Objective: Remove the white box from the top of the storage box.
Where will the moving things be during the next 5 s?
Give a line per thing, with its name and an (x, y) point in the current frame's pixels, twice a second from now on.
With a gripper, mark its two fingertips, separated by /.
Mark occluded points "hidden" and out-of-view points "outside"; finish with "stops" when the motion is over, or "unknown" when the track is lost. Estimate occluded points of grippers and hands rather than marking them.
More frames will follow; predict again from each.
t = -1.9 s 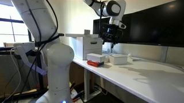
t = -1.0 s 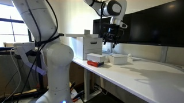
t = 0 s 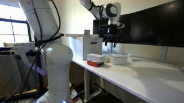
gripper: (114, 47)/(106, 46) (110, 45)/(104, 45) (114, 34)/(108, 35) (113, 28)/(106, 30) (108, 23)/(100, 24) (99, 23)/(92, 23) (95, 25)/(88, 24) (92, 26)/(85, 25) (90, 28)/(83, 27) (88, 32)/(82, 30) (87, 32)/(81, 30)

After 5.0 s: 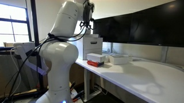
gripper: (87, 32)/(81, 30) (87, 32)/(82, 30) (88, 30)/(82, 28) (88, 30)/(83, 28) (89, 31)/(84, 30) (88, 31)/(83, 30) (88, 30)/(83, 30) (89, 30)/(83, 30) (90, 31)/(84, 30) stops

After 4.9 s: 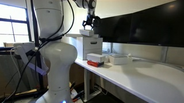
small white box: (87, 32) (87, 32) (87, 32) (87, 32) (87, 32) (86, 32) (83, 32) (81, 31) stops
gripper: (91, 31)/(85, 30) (91, 31)/(85, 30) (90, 31)/(86, 31) (89, 31)/(89, 31) (89, 33)/(89, 33) (90, 33)/(88, 33) (89, 33)/(84, 32) (88, 33)/(84, 32) (93, 31)/(88, 31) (94, 29)/(88, 28) (92, 26)/(86, 24)

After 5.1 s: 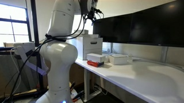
gripper: (92, 26)/(86, 24) (89, 24)/(84, 21) (89, 24)/(84, 21) (89, 26)/(85, 23) (84, 28)/(82, 26) (84, 27)/(81, 25) (84, 29)/(80, 28) (84, 29)/(79, 27) (83, 29)/(78, 27) (81, 27)/(75, 26) (81, 28)/(76, 26)

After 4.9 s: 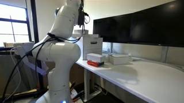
gripper: (80, 27)/(75, 26) (82, 29)/(77, 27) (82, 29)/(77, 28) (82, 28)/(76, 27) (81, 28)/(75, 27) (81, 30)/(76, 28) (82, 31)/(77, 30) (82, 31)/(77, 30) stops

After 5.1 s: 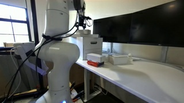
small white box: (83, 32) (84, 32) (84, 32) (84, 32) (85, 32) (85, 32) (87, 31) (91, 29) (93, 28) stops
gripper: (84, 31)/(78, 31) (84, 30)/(79, 30) (84, 30)/(79, 29) (84, 31)/(79, 30) (85, 33)/(81, 32) (85, 34)/(81, 33) (86, 33)/(82, 32) (89, 32)/(85, 31) (94, 29)/(89, 29) (95, 27)/(89, 27) (98, 34)/(91, 34)

